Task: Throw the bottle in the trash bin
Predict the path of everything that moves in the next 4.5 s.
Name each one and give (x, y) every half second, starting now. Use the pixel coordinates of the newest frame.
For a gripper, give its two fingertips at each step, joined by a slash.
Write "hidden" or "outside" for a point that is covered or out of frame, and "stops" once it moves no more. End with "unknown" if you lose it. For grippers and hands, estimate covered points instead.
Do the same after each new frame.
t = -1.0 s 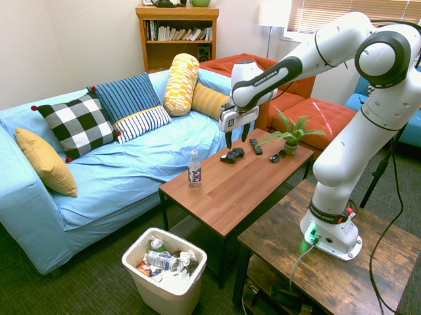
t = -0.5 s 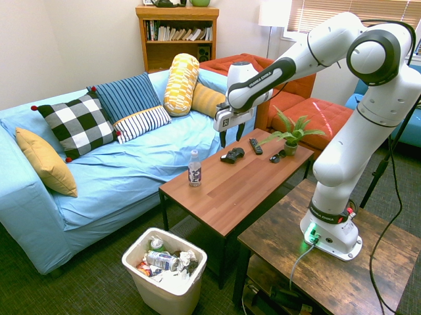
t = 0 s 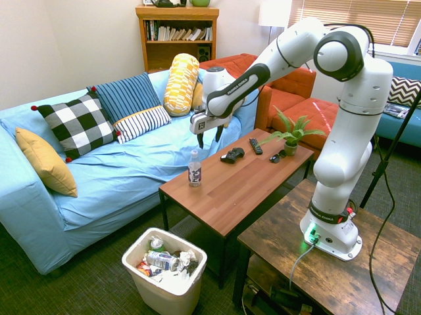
clear plastic bottle: (195, 170) (195, 170) (195, 170) (195, 170) (195, 170) (195, 168) (191, 161) (181, 182) (168, 211) (166, 213)
robot gripper: (202, 148)/(217, 141) (192, 153)/(207, 147) (190, 159)/(205, 153) (190, 159)/(203, 154) (191, 159)/(201, 156) (192, 158)/(199, 155) (189, 152)/(196, 149) (179, 173)/(186, 168) (163, 204)/(170, 198) (161, 207)/(168, 199)

